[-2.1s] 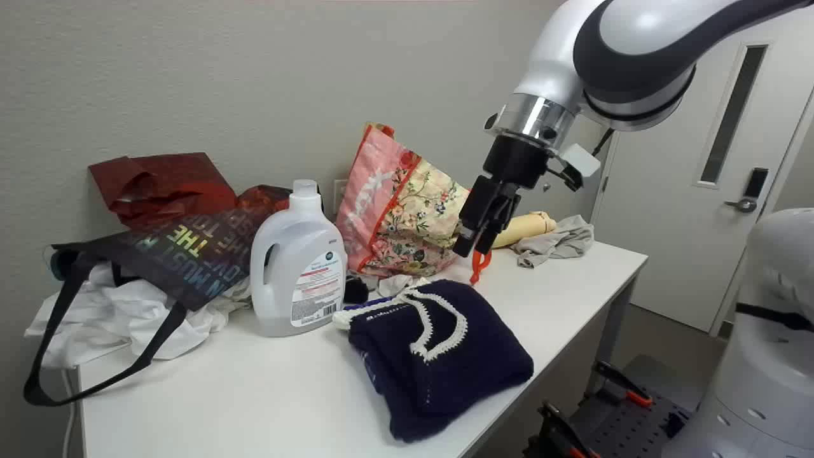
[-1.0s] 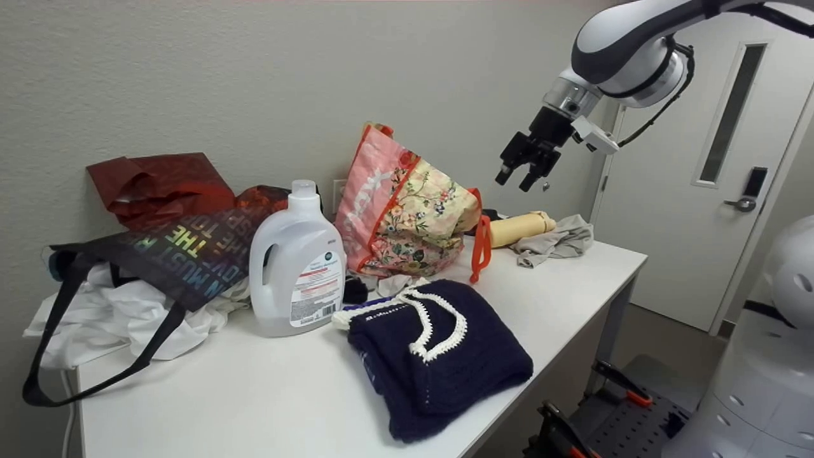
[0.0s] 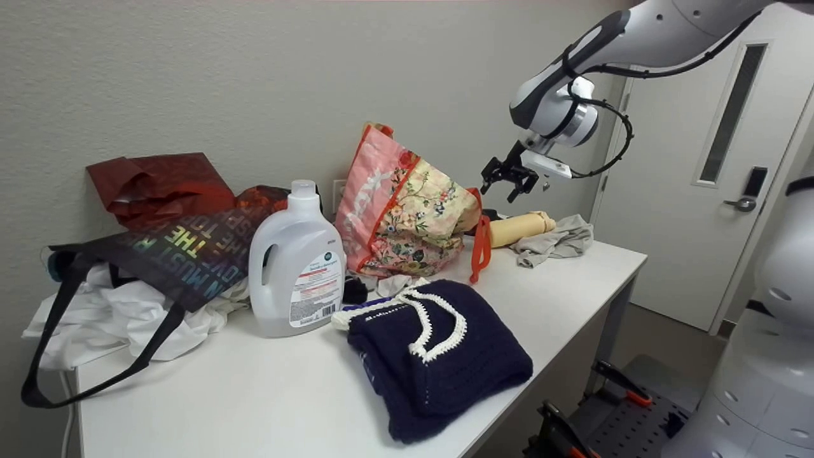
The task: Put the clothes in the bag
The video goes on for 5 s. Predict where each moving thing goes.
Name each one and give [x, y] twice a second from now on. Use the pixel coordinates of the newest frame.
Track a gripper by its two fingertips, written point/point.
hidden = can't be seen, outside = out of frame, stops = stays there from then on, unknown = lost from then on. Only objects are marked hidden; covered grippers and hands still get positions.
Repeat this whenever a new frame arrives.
black garment: [473, 223] [473, 223] [473, 223] [473, 223] [473, 222] [460, 211] [427, 177] [403, 160] [397, 172] [393, 181] hidden
gripper: [509, 201]/[485, 194] [505, 216]/[480, 207] [497, 216]/[475, 204] [488, 226]/[470, 215] [477, 227]/[466, 219] [458, 215]/[457, 214] [421, 155]/[421, 154] [379, 132]/[379, 131] [373, 182]/[372, 180] [397, 200]/[386, 190] [407, 175]/[387, 154]

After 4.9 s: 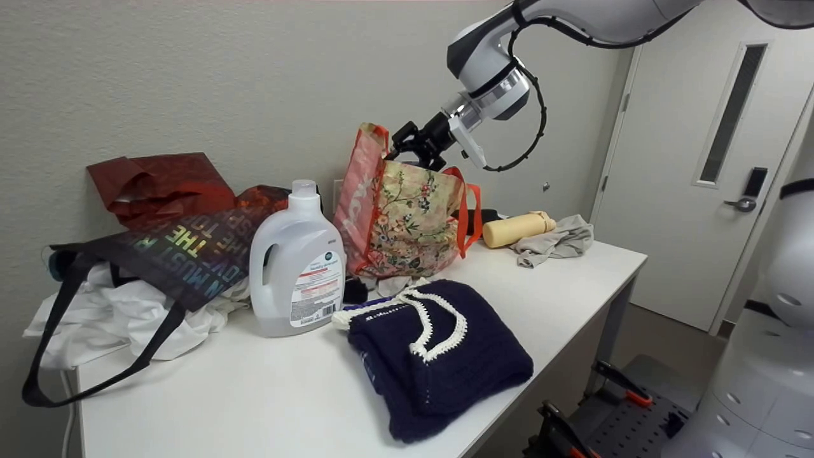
gripper: [407, 183]/[388, 165] [406, 160]/[386, 139] [420, 147]/[400, 128] [448, 136]/[427, 120] [477, 151]/[456, 136] [515, 182]/[493, 167] [528, 245]/[504, 229] [509, 271]/[486, 257] [501, 307]/[479, 295] [489, 320]/[467, 306] [473, 318]/[463, 312]

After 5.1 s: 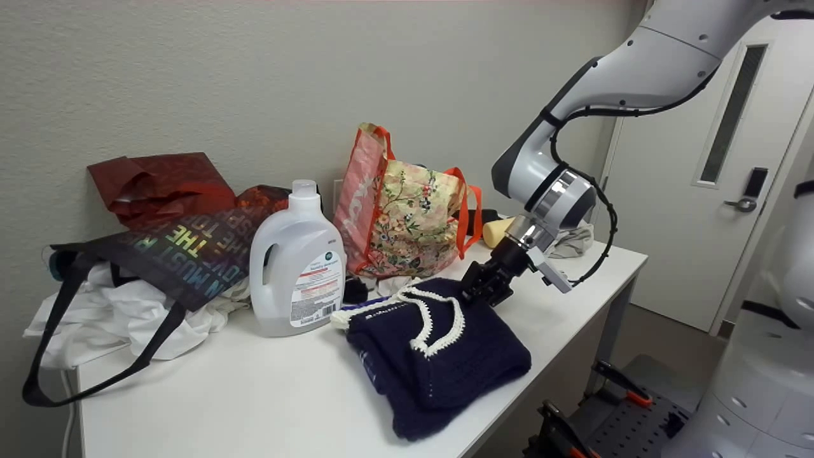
navy sweater with white trim: [435, 350] [428, 334] [414, 259] [399, 180] [387, 105] [392, 66] [396, 26] [399, 2] [395, 24] [402, 76] [416, 99]
blue plaid garment: [425, 358] [418, 343] [405, 299] [393, 253] [384, 205] [406, 140] [427, 74] [441, 40] [428, 87] [427, 125] [435, 138]
gripper: [472, 316]/[464, 312] [454, 282]/[449, 280] [433, 219]/[429, 217] [414, 127]/[411, 122] [405, 44]/[402, 36] outside outside outside outside [423, 28]/[417, 24] [437, 51]/[432, 48]

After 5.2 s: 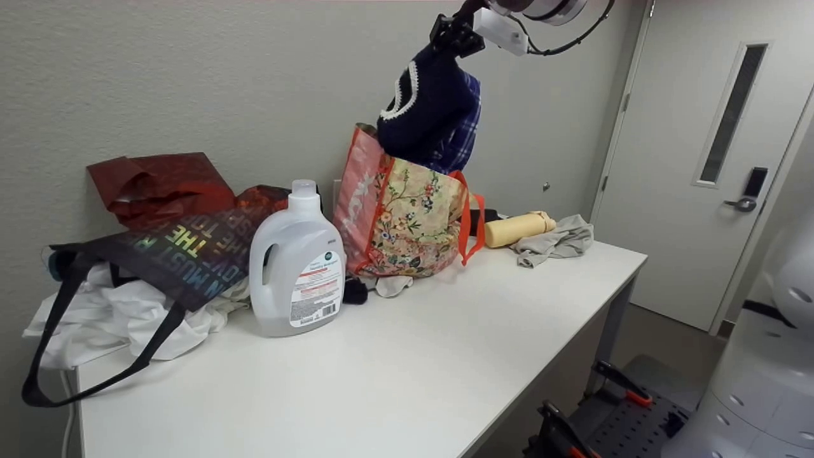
floral tote bag: [403, 210] [403, 212] [403, 212] [402, 213] [401, 214] [400, 215] [391, 224] [395, 222] stops
navy sweater with white trim: [421, 108] [425, 134] [422, 147] [407, 144] [391, 149] [390, 159] [365, 173] [373, 172] stops
blue plaid garment: [439, 144] [440, 156] [436, 163] [427, 162] [418, 167] [417, 177] [397, 175] [402, 174] [409, 173] [408, 168] [407, 165]
gripper: [440, 62]/[434, 59] [438, 101]/[432, 100] [423, 121]/[417, 120] [399, 110]/[393, 109] [375, 124]/[369, 123] [384, 152]/[378, 151] [336, 175]/[330, 172] [361, 186]/[344, 179] [385, 178]/[358, 167] [384, 159]/[356, 146] [399, 99]/[372, 82]

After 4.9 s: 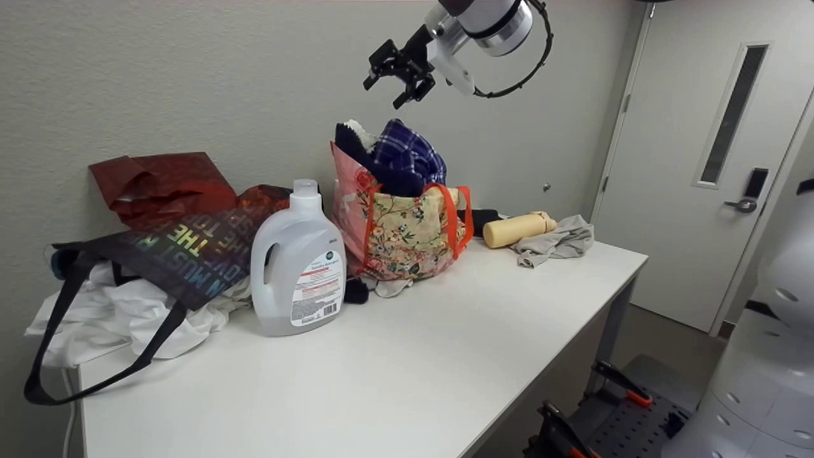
gripper: [394, 106]/[367, 88] [437, 104]/[412, 89] [455, 138]/[431, 129] [465, 171]/[441, 165] [480, 184]/[456, 180] [471, 197]/[446, 192] [464, 201]/[439, 194] [460, 212]/[442, 206] [450, 203]/[446, 202] [443, 186]/[442, 185] [452, 195]/[440, 190]

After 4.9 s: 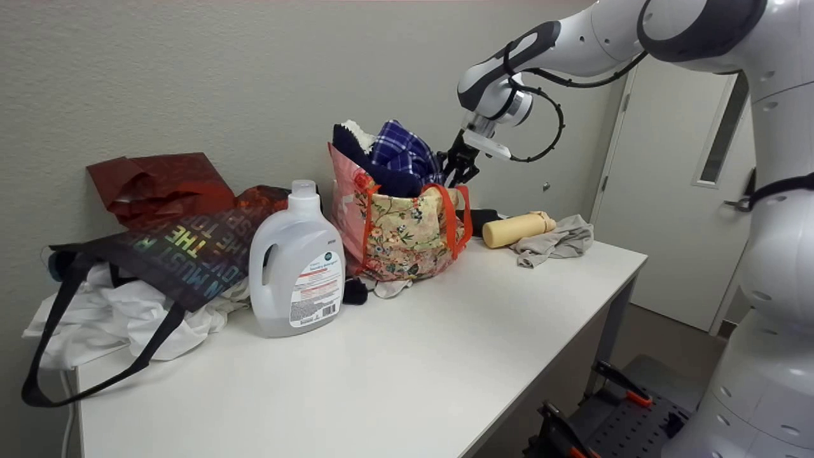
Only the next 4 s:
floral tote bag: [399, 221] [399, 221] [400, 222] [401, 220] [399, 215] [403, 211] [411, 210] [418, 214] [422, 216]
navy sweater with white trim: [379, 169] [379, 169] [380, 169] [381, 167] [375, 167] [369, 174] [373, 182] [388, 184] [397, 184]
blue plaid garment: [407, 165] [407, 165] [408, 165] [408, 163] [395, 159] [380, 162] [378, 168] [392, 170] [401, 172]
gripper: [448, 192]/[440, 189] [466, 205]/[443, 197] [470, 223]/[452, 219] [460, 210]/[457, 210] [454, 175]/[453, 175] [458, 135]/[457, 136] [466, 141]/[462, 142] [472, 146]/[453, 152] [467, 127]/[441, 134]

